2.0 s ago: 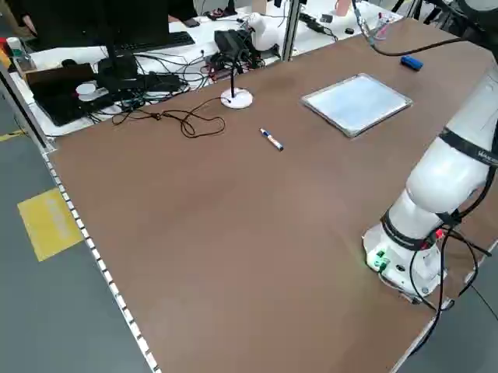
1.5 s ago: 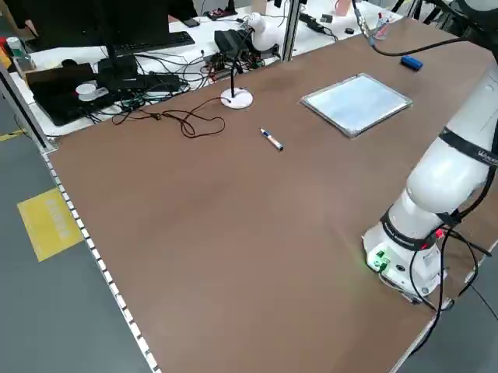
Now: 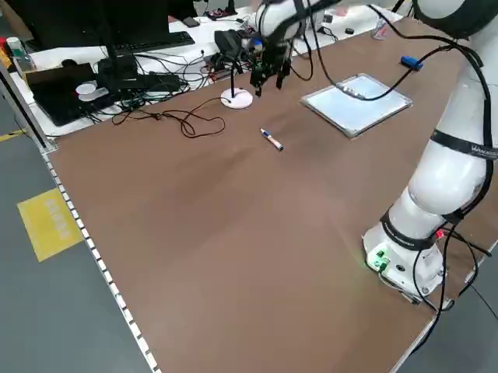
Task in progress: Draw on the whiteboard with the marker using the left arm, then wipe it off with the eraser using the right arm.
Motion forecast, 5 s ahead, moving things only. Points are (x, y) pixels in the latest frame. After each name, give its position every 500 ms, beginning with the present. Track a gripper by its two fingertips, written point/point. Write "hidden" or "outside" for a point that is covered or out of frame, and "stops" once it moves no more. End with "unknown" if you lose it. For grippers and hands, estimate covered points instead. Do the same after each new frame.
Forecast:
white marker with blue ends: (272, 139) (272, 139) (272, 139) (272, 139) (272, 139) (272, 139) (277, 123) (296, 101) (333, 72) hidden hidden
left gripper: (258, 96)/(279, 88) (262, 112)/(280, 105) (266, 128)/(282, 121) (269, 145)/(283, 138) (272, 144)/(280, 140) (274, 144)/(278, 141) (279, 127)/(283, 125) (298, 105)/(301, 102) (338, 74)/(339, 70) (354, 68)/(354, 64) (364, 69)/(363, 65)

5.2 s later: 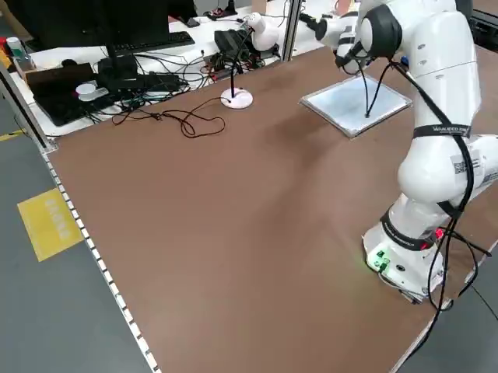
left gripper: (368, 69)/(366, 65) (370, 78)/(368, 75) (371, 85)/(369, 82) (372, 89)/(370, 85) (373, 93)/(371, 89) (371, 96)/(369, 92) (369, 97)/(367, 93) (367, 97)/(366, 93) (364, 96)/(363, 92) (361, 95)/(360, 91) (358, 94)/(356, 90)

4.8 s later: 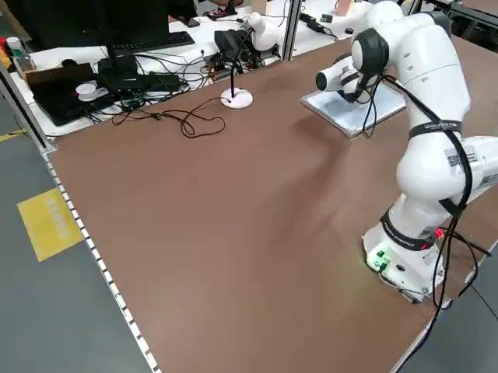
white marker with blue ends: hidden hidden hidden hidden hidden (345, 55) (326, 54) (308, 69) (291, 89) (280, 105) (278, 116)
left gripper: (360, 95)/(358, 91) (356, 93)/(354, 89) (354, 88)/(352, 84) (354, 75)/(353, 72) (355, 63)/(354, 59) (348, 56)/(347, 52) (330, 57)/(331, 52) (312, 73)/(314, 69) (294, 93)/(297, 90) (282, 110)/(286, 107) (281, 121)/(285, 117)

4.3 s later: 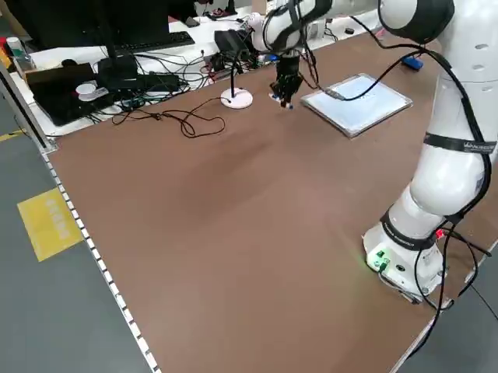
white marker with blue ends: (281, 101) (279, 111) (277, 122) (275, 132) (273, 134) (272, 137) stops
blue eraser: (412, 63) (412, 63) (412, 63) (412, 63) (412, 63) (412, 63) (412, 63) (412, 63) (412, 63) (409, 62) (400, 62)
left gripper: (283, 106)/(287, 103) (281, 116)/(285, 113) (280, 127)/(283, 124) (278, 138)/(282, 134) (275, 139)/(284, 134) (273, 141)/(287, 134) (270, 130)/(287, 123) (265, 98)/(282, 94) (260, 66)/(278, 65) (256, 37)/(277, 35) (259, 16)/(283, 12)
right gripper: outside outside outside (404, 61)/(417, 54) (405, 61)/(416, 56) (406, 61)/(415, 57) (407, 61)/(414, 58) (407, 61)/(414, 58) (408, 61)/(413, 58) (406, 60)/(411, 57) (397, 58)/(403, 55)

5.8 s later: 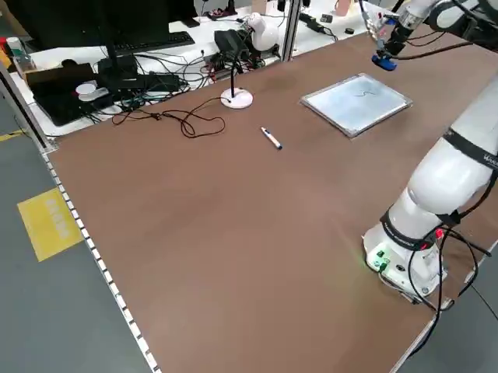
blue eraser: (384, 63) (382, 73) (380, 82) (380, 88) (378, 90) (374, 92) (370, 94) (365, 96) (365, 93) (368, 86) (370, 78)
left gripper: (281, 11)/(306, 6) (285, 14)/(310, 9) (289, 17)/(314, 13) (289, 19)/(314, 14) (288, 20)/(312, 15) stops
right gripper: (381, 59)/(386, 56) (379, 69)/(384, 66) (377, 79)/(382, 76) (376, 85)/(381, 81) (374, 87)/(379, 84) (370, 89)/(375, 85) (366, 91)/(372, 87) (362, 93)/(367, 90) (361, 90)/(367, 87) (364, 83)/(369, 79) (366, 75)/(372, 72)

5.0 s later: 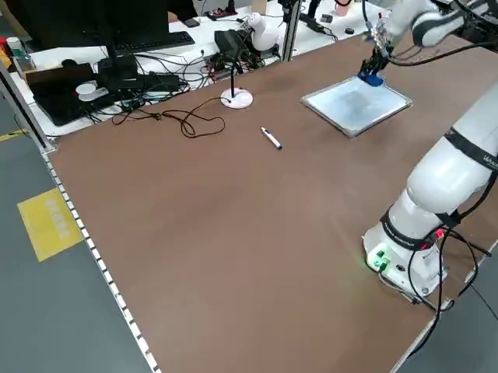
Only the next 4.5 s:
blue eraser: (370, 78) (372, 81) (374, 83) (376, 85) (373, 89) (369, 93) (366, 97) (370, 86) (380, 65) (389, 45)
right gripper: (366, 75)/(372, 72) (368, 78)/(374, 75) (370, 80)/(376, 77) (372, 82)/(377, 79) (369, 86)/(374, 83) (365, 90)/(371, 87) (362, 94)/(367, 90) (366, 82)/(372, 79) (376, 62)/(381, 58) (386, 41)/(391, 38)

